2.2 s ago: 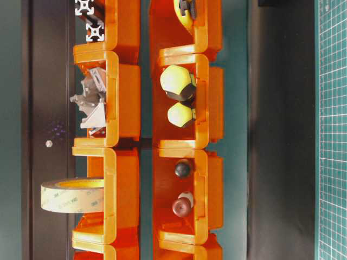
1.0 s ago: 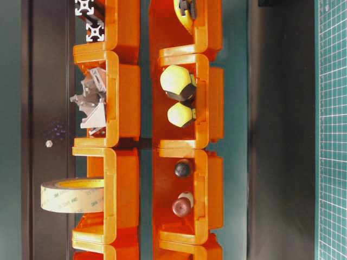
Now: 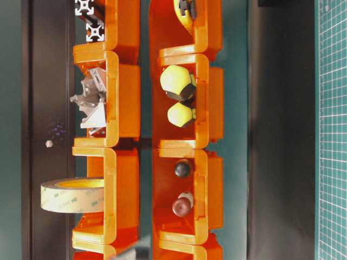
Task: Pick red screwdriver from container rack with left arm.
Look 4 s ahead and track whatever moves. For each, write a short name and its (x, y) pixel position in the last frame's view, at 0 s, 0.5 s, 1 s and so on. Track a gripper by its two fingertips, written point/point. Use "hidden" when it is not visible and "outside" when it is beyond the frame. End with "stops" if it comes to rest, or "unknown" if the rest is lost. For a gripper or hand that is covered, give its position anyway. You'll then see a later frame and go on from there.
knife with wooden handle: hidden hidden hidden (279, 99) (291, 118) (322, 154) (345, 100) stops
black robot gripper: outside outside outside (209, 112)/(243, 120) (226, 134)/(264, 145) (265, 185)/(325, 208) (285, 231)/(346, 259) outside outside

